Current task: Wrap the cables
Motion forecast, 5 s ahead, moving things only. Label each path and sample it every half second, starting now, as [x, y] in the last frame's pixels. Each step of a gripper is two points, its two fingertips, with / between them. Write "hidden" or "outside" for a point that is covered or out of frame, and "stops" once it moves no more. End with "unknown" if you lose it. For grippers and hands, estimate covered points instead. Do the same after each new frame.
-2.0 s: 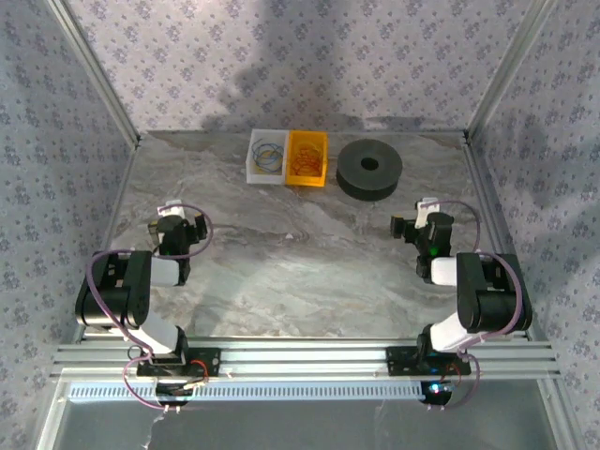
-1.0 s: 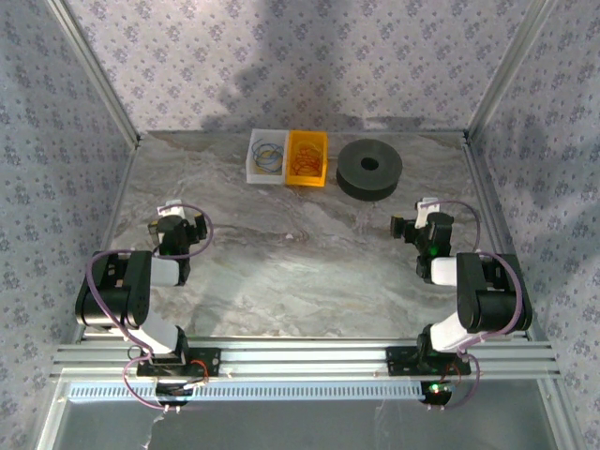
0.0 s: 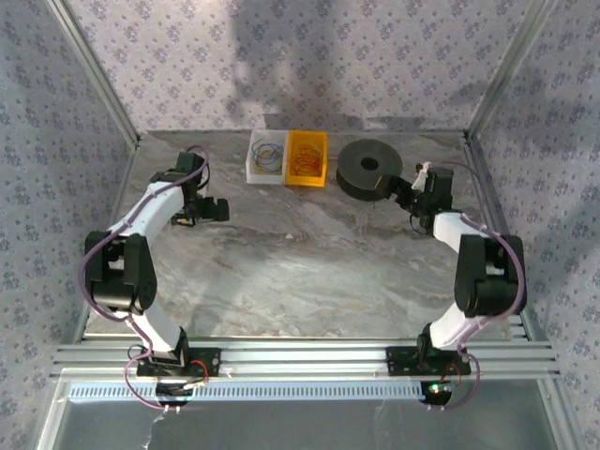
dark grey spool: [369, 170] [369, 170] [369, 168] [377, 167] [366, 183] [341, 209] [315, 235] [310, 243] [311, 250] stops
robot's right gripper: [381, 183]/[402, 195] [378, 171]/[392, 185] [383, 170]/[390, 179] [389, 162]/[390, 164] [398, 178]/[399, 178] [367, 200]/[368, 200] [326, 224]/[327, 224] [329, 233]/[330, 233] [330, 242]/[344, 247] [334, 207]/[359, 204] [307, 153]/[330, 145]

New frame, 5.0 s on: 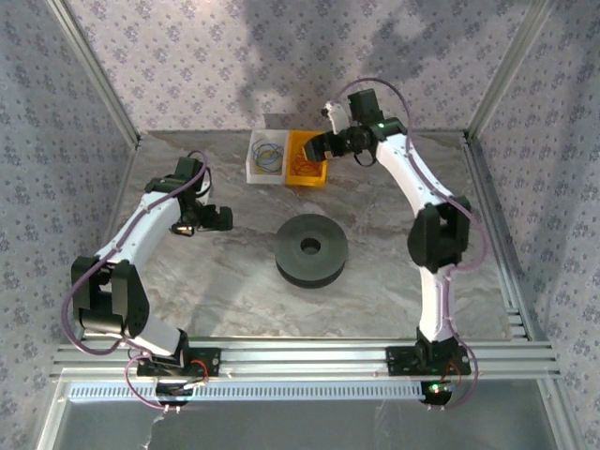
red cable: [307, 163] [307, 163] [307, 163] [307, 163] [307, 163] [305, 160] [303, 145] [297, 152] [285, 157] [273, 156] [270, 159]
robot's left gripper: [192, 228]/[225, 226] [193, 227]/[227, 225] [195, 227]/[228, 225] [195, 227]/[228, 225] [195, 227]/[228, 225] [195, 227]/[228, 225] [198, 222]/[231, 220] [241, 186]/[266, 186] [259, 176]/[271, 176] [261, 175]/[272, 175] [263, 177]/[263, 177]
robot's right gripper: [307, 152]/[330, 144] [298, 155]/[313, 150] [296, 155]/[308, 152] [296, 153]/[304, 151] [298, 154]/[302, 153] [300, 147]/[301, 147] [301, 126]/[302, 126] [299, 137]/[299, 137] [290, 141]/[290, 141] [282, 141]/[282, 141] [282, 145]/[283, 145]

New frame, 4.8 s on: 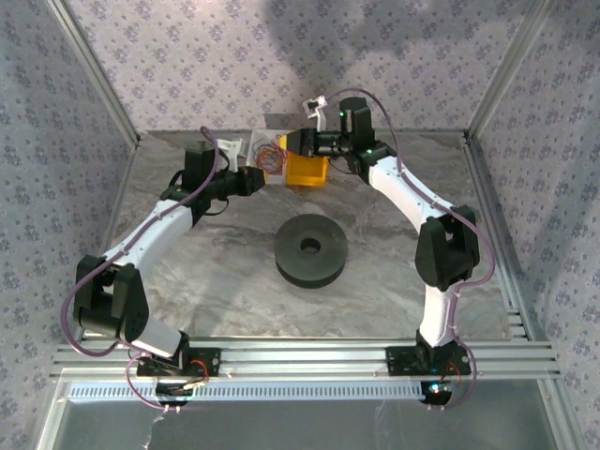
red cable: [271, 157] [268, 160] [261, 167] [255, 173] [261, 148] [272, 147] [279, 144] [282, 135] [281, 131] [286, 132] [291, 132]
robot's left gripper: [265, 176]/[267, 176] [246, 181]/[246, 181] [217, 188]/[218, 188] [243, 186]/[243, 186] [250, 167]/[250, 166] [259, 164]/[259, 164] [262, 160]/[262, 160] [263, 159]/[264, 159] [266, 160]/[266, 160] [269, 161]/[269, 161] [274, 164]/[274, 164]
robot's right gripper: [279, 143]/[279, 143] [302, 144]/[303, 144] [319, 156]/[326, 156] [313, 163]/[322, 162] [319, 182]/[326, 183] [319, 165]/[324, 167] [308, 151]/[312, 153] [296, 145]/[299, 147] [296, 138]/[299, 139] [301, 142]/[303, 142] [307, 136]/[309, 136]

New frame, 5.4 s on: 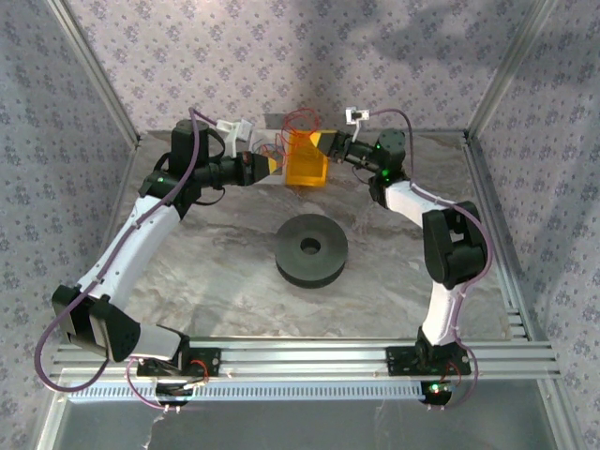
red cable: [294, 130] [304, 134] [313, 152] [294, 168] [163, 177] [221, 148] [259, 128] [284, 130] [297, 131] [307, 123] [302, 128]
robot's left gripper: [274, 165]/[275, 165] [275, 168]/[275, 168] [268, 167]/[268, 167] [219, 168]/[220, 168] [175, 169]/[175, 168] [203, 131]/[203, 131] [255, 129]/[255, 129] [278, 122]/[278, 122] [283, 125]/[283, 125] stops
robot's right gripper: [311, 135]/[312, 135] [322, 139]/[322, 139] [358, 154]/[359, 154] [430, 179]/[430, 180] [440, 190]/[440, 190] [370, 184]/[383, 185] [332, 166]/[345, 165] [313, 163]/[324, 162] [309, 154]/[320, 153] [307, 147]/[318, 145] [311, 141]/[311, 141]

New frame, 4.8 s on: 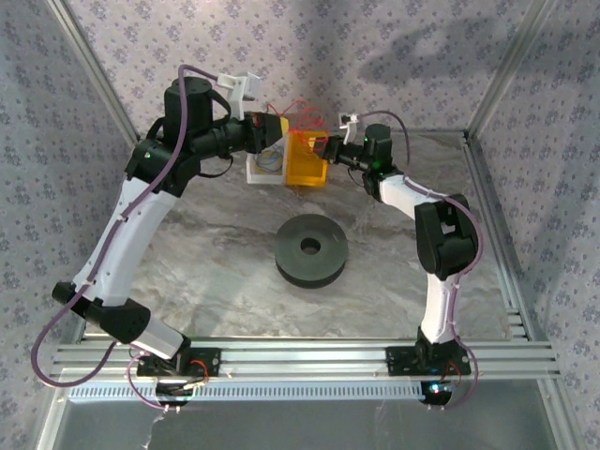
red cable: [303, 123] [300, 135] [306, 164] [306, 180] [304, 193] [287, 245] [280, 234] [294, 216] [308, 220] [314, 224] [313, 225]
robot's left gripper: [286, 124]/[286, 124] [272, 131]/[272, 131] [181, 159]/[181, 158] [135, 158]/[136, 158] [101, 157]/[101, 157] [191, 143]/[191, 143] [192, 134]/[192, 134] [181, 111]/[181, 111] [200, 120]/[201, 120] [204, 124]/[204, 124] [199, 120]/[199, 120]
robot's right gripper: [309, 140]/[313, 140] [327, 153]/[327, 153] [444, 167]/[444, 168] [501, 207]/[501, 208] [514, 222]/[514, 223] [427, 199]/[427, 199] [411, 174]/[412, 174] [418, 168]/[430, 176] [383, 168]/[407, 175] [240, 155]/[252, 133] [231, 179]/[235, 169]

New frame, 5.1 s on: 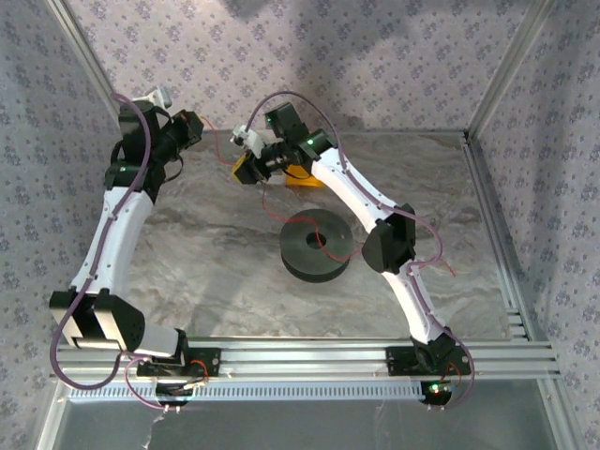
dark grey spool: [317, 246] [317, 246] [317, 246] [317, 246] [317, 246] [312, 241] [303, 231] [245, 220] [220, 214] [217, 212] [214, 211]
red cable: [313, 225] [303, 236] [319, 223] [348, 198] [347, 193] [350, 189] [355, 185] [355, 182] [353, 190] [351, 196] [350, 200]
robot's left gripper: [197, 118]/[197, 118] [180, 136]/[180, 136] [183, 154]/[192, 148] [218, 184]/[233, 179] [271, 216]/[283, 213] [294, 227]/[301, 224] [297, 219]/[298, 219] [240, 186]/[241, 186] [230, 193]/[231, 193] [221, 191]/[225, 191] [211, 188]/[225, 188]
robot's right gripper: [233, 176]/[235, 172] [252, 154]/[253, 153] [266, 140]/[266, 139] [302, 100]/[303, 98] [284, 95]/[285, 94] [286, 104]/[286, 102] [296, 110]/[296, 109] [302, 101]/[303, 99] [294, 117]/[294, 115] [286, 124]/[287, 123] [277, 134]/[277, 132]

